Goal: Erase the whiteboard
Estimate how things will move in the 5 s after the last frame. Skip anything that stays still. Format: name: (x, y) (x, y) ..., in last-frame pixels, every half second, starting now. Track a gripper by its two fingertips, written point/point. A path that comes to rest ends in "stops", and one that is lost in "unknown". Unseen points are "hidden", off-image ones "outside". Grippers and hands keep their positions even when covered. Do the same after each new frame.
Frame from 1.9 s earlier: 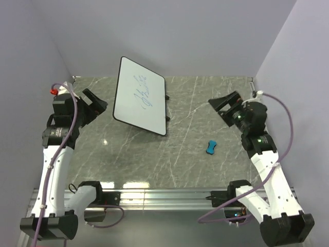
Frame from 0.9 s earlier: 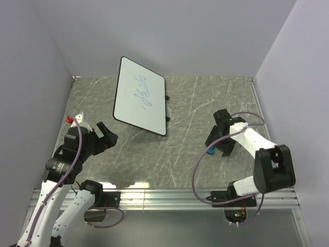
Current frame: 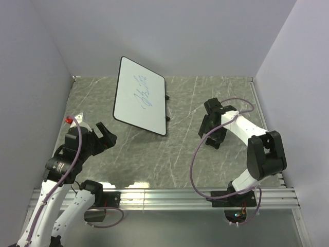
blue bone-shaped eraser: hidden hidden hidden (218, 134) hidden (217, 134) (217, 134) (217, 134) (213, 127) (197, 105) (173, 92)
robot's left gripper: (99, 144)/(115, 136) (99, 145)/(116, 136) (100, 145)/(117, 137) (99, 145)/(116, 137) (100, 145)/(117, 137) (102, 145)/(119, 138) (104, 145)/(120, 139) (104, 145)/(120, 139) (103, 145)/(120, 138) (109, 85)/(127, 80) (117, 87)/(126, 82)
robot's right gripper: (203, 138)/(216, 142) (211, 142)/(222, 149) (211, 143)/(218, 148) (226, 117)/(226, 117) (211, 141)/(221, 144) (208, 127)/(214, 135) (213, 125)/(218, 136) (215, 131)/(219, 139) (214, 130)/(216, 134) (195, 103)/(197, 106) (170, 90)/(173, 93)

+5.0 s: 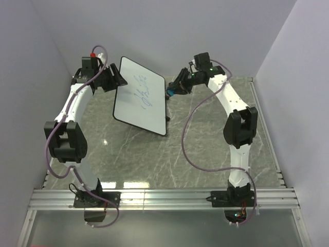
black-framed whiteboard: (140, 97) (140, 97) (140, 97) (149, 94) (167, 97) (169, 98) (169, 99) (168, 99) (167, 100) (167, 103) (167, 104)
blue bone-shaped eraser: (171, 91) (161, 88) (144, 83) (150, 91) (165, 90) (170, 96) (167, 101) (161, 106) (159, 107) (163, 101) (167, 96)
robot's left gripper: (117, 87)/(126, 82) (121, 88)/(126, 87) (123, 89)/(126, 88) (134, 83)/(137, 82) (154, 86)/(157, 86) (157, 87)/(160, 87) (157, 87)/(160, 87) (156, 89)/(159, 89) (155, 90)/(158, 90) (155, 92)/(157, 92) (154, 93)/(157, 93)
robot's right gripper: (169, 90)/(171, 93) (159, 86)/(161, 90) (142, 81)/(144, 85) (149, 89)/(151, 92) (163, 88)/(166, 91) (165, 91)/(168, 94) (176, 119)/(180, 121) (151, 102)/(155, 104) (165, 109)/(168, 111) (183, 113)/(186, 115) (161, 93)/(164, 96)

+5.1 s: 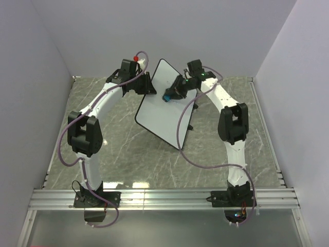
blue bone-shaped eraser: (168, 97) (177, 109) (166, 101) (180, 99) (178, 92) (176, 80) (179, 97) (175, 93) (172, 81) (169, 94) (165, 81)
robot's right gripper: (165, 96)/(167, 99) (177, 113)/(180, 116) (162, 98)/(165, 101) (178, 100)/(180, 103) (176, 91)/(177, 95) (174, 77)/(175, 80) (177, 100)/(179, 103) (172, 93)/(173, 96) (171, 75)/(171, 79) (166, 94)/(168, 97) (162, 83)/(163, 86)

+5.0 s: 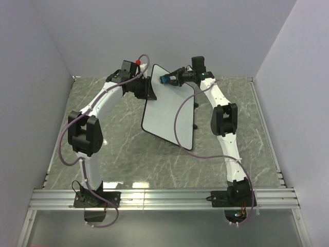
blue bone-shaped eraser: (164, 79) (168, 82) (169, 90) (167, 80) (173, 91) (171, 100) (177, 105) (182, 104) (194, 109) (213, 122) (219, 132)
robot's left gripper: (153, 99)/(156, 99) (153, 100)/(157, 99) (153, 99)/(156, 99) (152, 101)/(156, 100) (153, 101)/(157, 101) (154, 100)/(158, 100) (153, 101)/(159, 101) (152, 105)/(167, 107) (136, 93)/(152, 92) (117, 101)/(134, 98) (120, 101)/(136, 97)
robot's right gripper: (162, 79)/(163, 83) (165, 82)/(166, 86) (166, 91)/(168, 94) (165, 78)/(166, 82) (171, 94)/(173, 97) (168, 98)/(169, 102) (176, 103)/(177, 107) (179, 103)/(180, 106) (191, 103)/(192, 106) (211, 120)/(215, 123) (211, 120)/(224, 128)

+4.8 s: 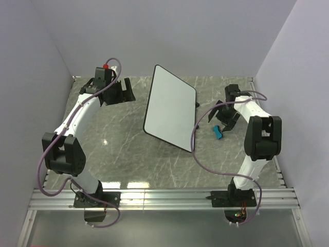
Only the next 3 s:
robot's left gripper: (118, 102)/(134, 98) (120, 100)/(136, 95) (124, 95)/(138, 89) (116, 97)/(127, 88) (115, 105)/(130, 97) (116, 107)/(133, 101) (113, 104)/(131, 100)
robot's right gripper: (210, 122)/(223, 130) (215, 110)/(228, 120) (219, 103)/(231, 112) (210, 116)/(221, 120) (209, 133)/(222, 134) (210, 139)/(223, 140) (209, 135)/(223, 137)

